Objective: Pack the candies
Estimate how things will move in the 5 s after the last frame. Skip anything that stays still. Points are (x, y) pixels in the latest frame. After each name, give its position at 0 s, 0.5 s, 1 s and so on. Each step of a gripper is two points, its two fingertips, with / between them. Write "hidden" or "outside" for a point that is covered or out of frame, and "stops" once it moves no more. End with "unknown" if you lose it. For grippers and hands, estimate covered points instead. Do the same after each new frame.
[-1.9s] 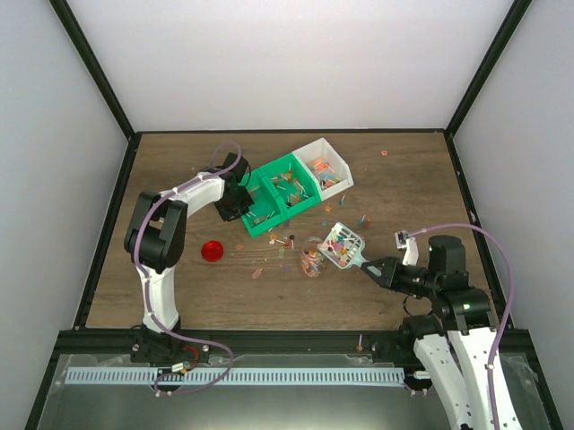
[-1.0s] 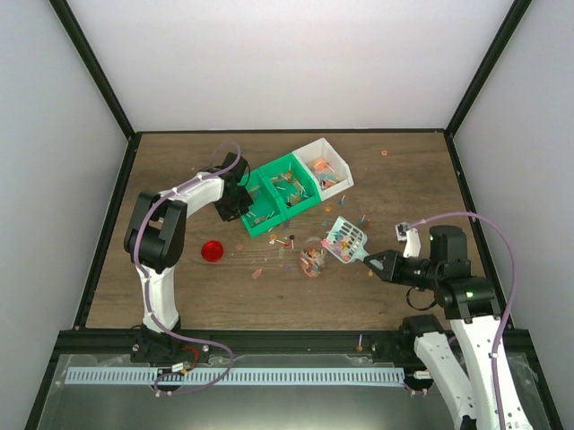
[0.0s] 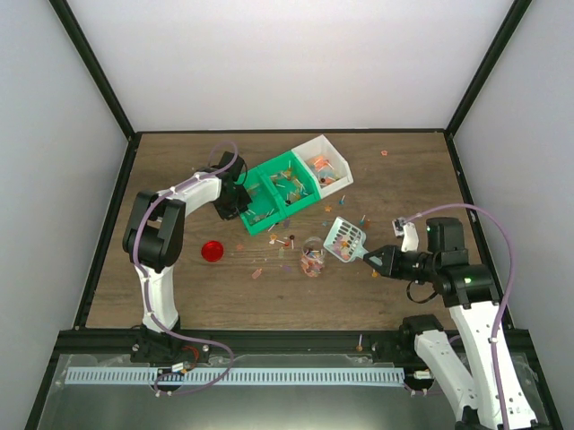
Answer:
light blue slotted scoop: (348, 242) (346, 241) (341, 242) (341, 240) (339, 240) (329, 244) (335, 237) (335, 238) (334, 238) (333, 218) (336, 189)
robot's left gripper: (242, 213)/(244, 212) (241, 213)/(245, 210) (241, 213)/(245, 210) (241, 213)/(245, 210) (240, 213)/(245, 210) (240, 213)/(244, 210) (239, 212)/(244, 209) (239, 212)/(243, 209) (237, 212)/(242, 209) (236, 212)/(242, 208) (225, 205)/(246, 190)
robot's right gripper: (365, 257)/(367, 258) (363, 255)/(365, 255) (360, 255)/(362, 255) (357, 253)/(360, 253) (357, 251)/(359, 251) (345, 256)/(347, 255) (349, 248)/(351, 248) (350, 246)/(353, 245) (345, 251)/(348, 250) (348, 226)/(351, 225) (361, 168)/(364, 170)

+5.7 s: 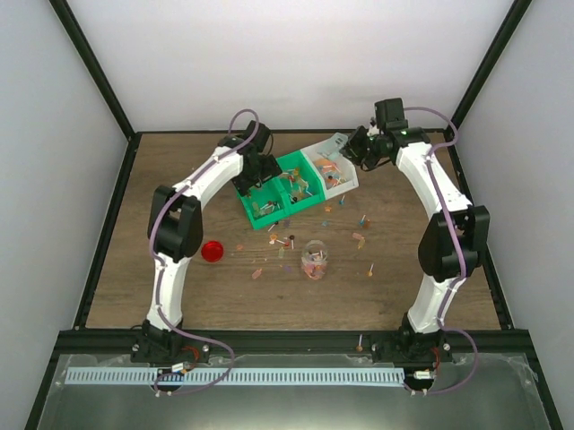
light blue slotted scoop: (339, 146) (340, 158) (340, 167) (338, 174) (337, 181) (336, 184) (336, 186) (331, 181) (321, 170) stops
robot's left gripper: (249, 190)/(274, 175) (259, 193)/(279, 181) (264, 194)/(280, 185) (265, 194)/(280, 185) (266, 195)/(280, 187) (266, 197)/(281, 189) (268, 197)/(281, 189) (269, 198)/(280, 192) stops
robot's right gripper: (343, 151)/(344, 153) (349, 159)/(351, 161) (351, 167)/(353, 170) (347, 175)/(348, 177) (342, 180)/(344, 182) (337, 177)/(338, 179) (341, 180)/(343, 183) (333, 176)/(334, 179) (327, 179)/(327, 181) (327, 176)/(328, 178) (333, 181)/(334, 182)

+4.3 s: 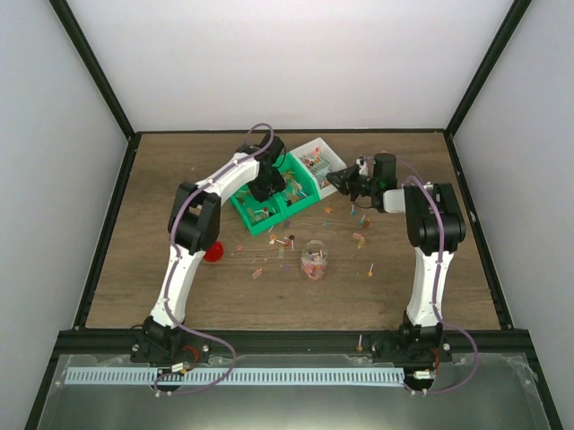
light blue slotted scoop: (318, 167) (321, 168) (322, 165) (323, 167) (325, 188) (329, 218) (338, 235) (345, 239) stops
robot's left gripper: (266, 199)/(278, 193) (266, 199)/(277, 193) (266, 199)/(278, 192) (263, 199)/(278, 191) (262, 194)/(279, 185) (258, 195)/(276, 186) (257, 196)/(275, 187) stops
robot's right gripper: (326, 176)/(327, 178) (330, 180)/(331, 181) (337, 176)/(338, 178) (340, 178)/(340, 180) (345, 199)/(345, 201) (351, 235)/(352, 236) (358, 252)/(359, 253) (365, 254)/(367, 255) (368, 255)/(370, 256) (366, 254)/(368, 255) (363, 251)/(366, 251)

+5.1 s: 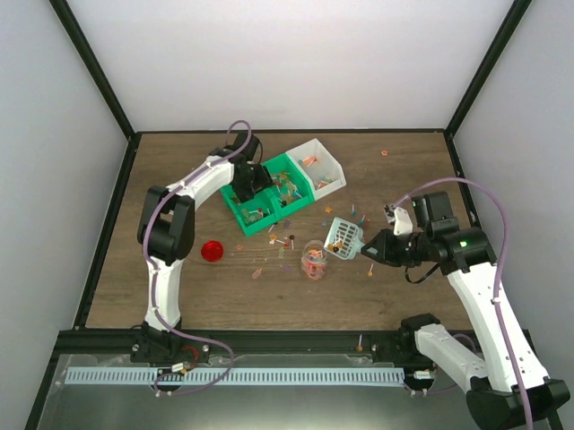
light blue slotted scoop: (346, 240) (343, 238) (333, 242) (330, 235) (327, 192) (300, 172) (288, 174) (291, 192) (291, 197) (288, 194) (285, 192)
robot's left gripper: (253, 196)/(270, 186) (253, 196)/(270, 186) (251, 196)/(269, 185) (250, 196)/(268, 185) (245, 188)/(266, 177) (217, 195)/(236, 186) (215, 205)/(228, 198) (220, 208)/(231, 203) (225, 210)/(234, 205) (226, 208)/(228, 207) (226, 207)/(228, 206)
robot's right gripper: (363, 251)/(365, 252) (355, 251)/(357, 251) (346, 250)/(349, 250) (340, 246)/(343, 246) (342, 206)/(345, 207) (309, 177)/(310, 180) (295, 167)/(297, 169) (296, 185)/(298, 187) (292, 191)/(294, 193) (285, 185)/(287, 187) (293, 189)/(295, 192)

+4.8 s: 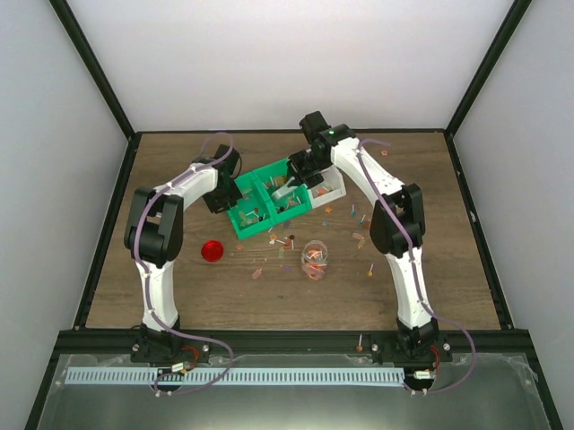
light blue slotted scoop: (284, 190) (287, 194) (278, 184) (276, 181) (274, 175) (279, 172) (288, 172) (304, 188) (320, 210) (329, 222) (339, 232)
green and white three-bin tray: (283, 193) (283, 193) (279, 186) stops
robot's right gripper: (289, 183)/(290, 185) (290, 190)/(292, 193) (285, 185)/(286, 187) (282, 184)/(283, 186) (286, 182)/(287, 184) (292, 183)/(293, 185) (306, 184)/(306, 186) (326, 194)/(326, 195) (342, 227)/(342, 228) (352, 246)/(352, 248) (358, 254)/(359, 255)

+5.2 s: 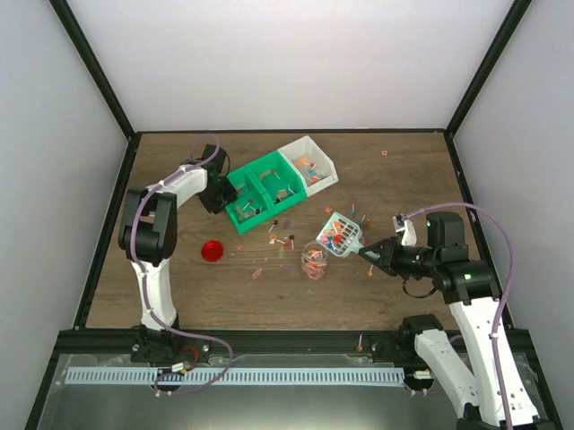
light blue slotted scoop: (343, 237) (347, 240) (350, 241) (347, 241) (343, 241) (340, 241) (339, 224) (361, 195) (376, 182) (373, 182) (371, 185)
robot's left gripper: (224, 208)/(233, 202) (224, 209)/(235, 200) (224, 208)/(235, 200) (225, 208)/(236, 200) (225, 208)/(236, 200) (225, 208)/(236, 200) (224, 208)/(235, 200) (223, 208)/(233, 201) (223, 205)/(226, 203) (223, 194)/(226, 193) (212, 191)/(224, 190)
robot's right gripper: (361, 252)/(362, 253) (365, 253)/(367, 254) (366, 254)/(368, 255) (367, 254)/(369, 255) (362, 255)/(364, 255) (352, 252)/(355, 252) (350, 237)/(352, 237) (371, 203)/(372, 205) (381, 192)/(381, 194) (380, 188)/(380, 191) (381, 185)/(386, 198)

